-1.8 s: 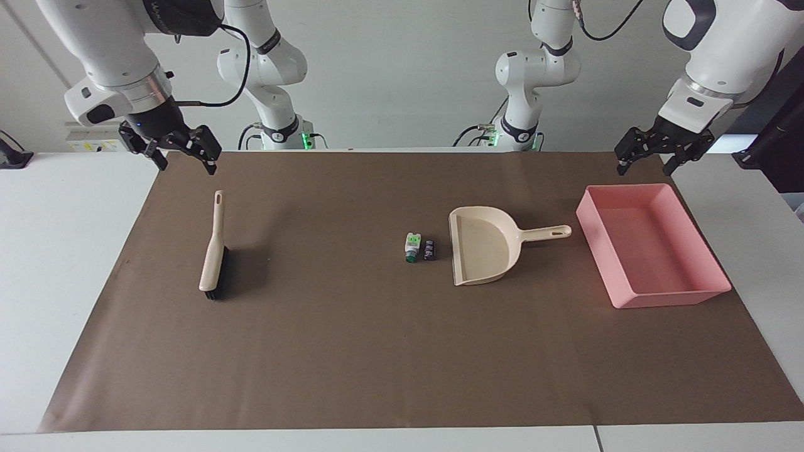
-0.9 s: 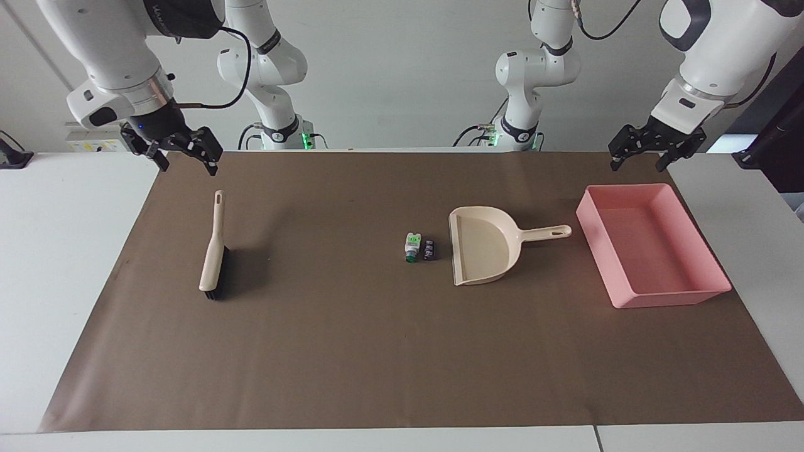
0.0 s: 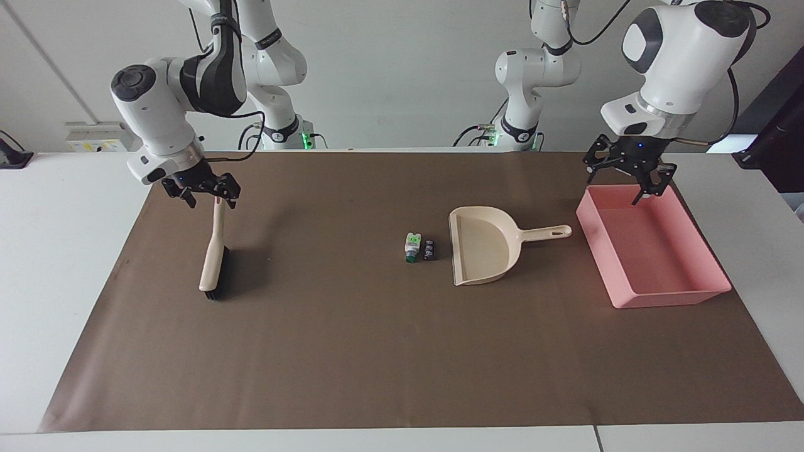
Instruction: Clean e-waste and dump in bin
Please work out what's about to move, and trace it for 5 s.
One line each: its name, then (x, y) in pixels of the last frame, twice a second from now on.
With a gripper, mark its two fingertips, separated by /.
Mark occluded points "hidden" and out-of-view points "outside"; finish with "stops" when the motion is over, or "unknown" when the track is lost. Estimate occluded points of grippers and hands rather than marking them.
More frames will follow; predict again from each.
beige hand brush: (215, 252) (215, 252) (215, 252) (214, 252) (213, 252) (226, 249) (291, 239) (348, 231) (379, 226) (406, 228) (450, 220)
green and white push-button switch: (412, 247) (412, 247) (412, 247) (412, 247) (412, 247) (412, 247) (412, 247) (412, 247) (412, 247) (421, 245) (464, 237)
small black electronic component: (430, 250) (430, 250) (430, 250) (430, 250) (430, 250) (430, 250) (430, 250) (430, 250) (430, 250) (434, 250) (482, 256)
robot's left gripper: (594, 180)/(636, 200) (569, 194)/(592, 220) (550, 206)/(564, 233) (534, 223)/(546, 249) (529, 226)/(541, 248) (530, 235)/(535, 244) (540, 229)/(546, 239) (534, 231)/(538, 240) (532, 234)/(535, 244) stops
robot's right gripper: (194, 205)/(232, 206) (194, 220)/(228, 221) (201, 222)/(234, 223) (205, 223)/(234, 224) (217, 226)/(226, 226) (225, 221)/(235, 221) (288, 212)/(298, 212) (347, 204)/(356, 204) (370, 198)/(378, 198) (393, 204)/(401, 203) (440, 195)/(448, 193)

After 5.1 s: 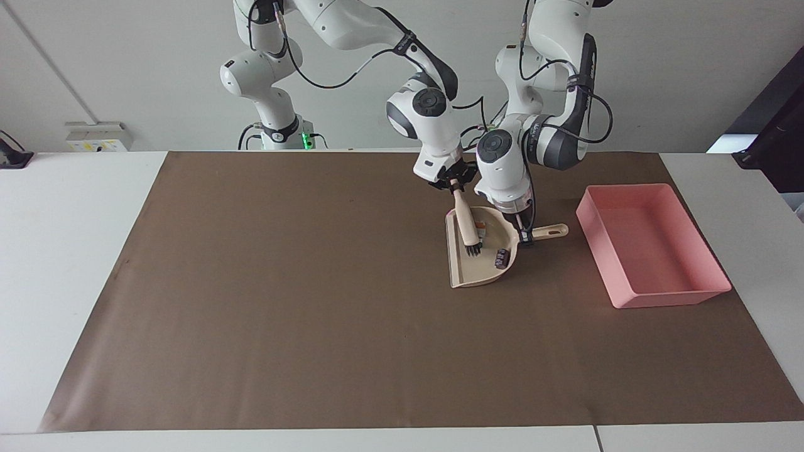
beige hand brush: (466, 217) (470, 215) (414, 201) (299, 227) (232, 245) (218, 249) stops
beige dustpan: (489, 245) (494, 247) (509, 243) (560, 228) (630, 220) (693, 217) (716, 220) (717, 225) (719, 216) (721, 201) (663, 199)
green and white push-button switch: (480, 234) (490, 236) (503, 234) (552, 218) (619, 209) (681, 208) (706, 207) (701, 214) (639, 233) (628, 232) hidden
small black electronic component: (501, 259) (508, 262) (522, 259) (577, 244) (651, 235) (715, 234) (722, 231) (636, 239) hidden hidden hidden
robot's left gripper: (528, 234)/(530, 244) (533, 240)/(536, 250) (549, 239)/(552, 249) (599, 216)/(605, 227) (680, 205)/(689, 215) (747, 202)/(757, 212) (777, 203)/(784, 214) (780, 200)/(787, 211) (781, 186)/(789, 197) (794, 167)/(803, 178) (731, 168)/(738, 179)
robot's right gripper: (453, 193)/(461, 190) (465, 190)/(474, 188) (421, 165)/(430, 163) (293, 194)/(304, 194) (225, 216)/(235, 215) (219, 224)/(228, 223) (220, 223)/(230, 222) (217, 223)/(231, 222) (201, 222)/(237, 218) (215, 221)/(255, 218) (168, 177)/(212, 180)

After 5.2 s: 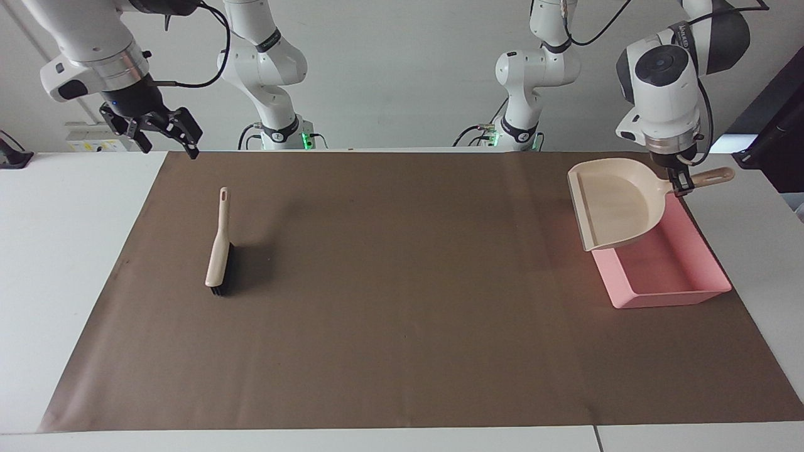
beige dustpan: (624, 201) (543, 217) (516, 237) (505, 240) stops
robot's left gripper: (681, 181)/(687, 192) (587, 203)/(591, 214) (557, 225)/(560, 235) (546, 230)/(549, 240) (542, 232)/(544, 241) (540, 221)/(548, 245) (563, 200)/(593, 216) (580, 203)/(618, 209) (605, 181)/(647, 183) (624, 158)/(668, 159) (626, 156)/(669, 156)
robot's right gripper: (149, 150)/(193, 156) (150, 153)/(193, 159) (158, 161)/(204, 165) stops

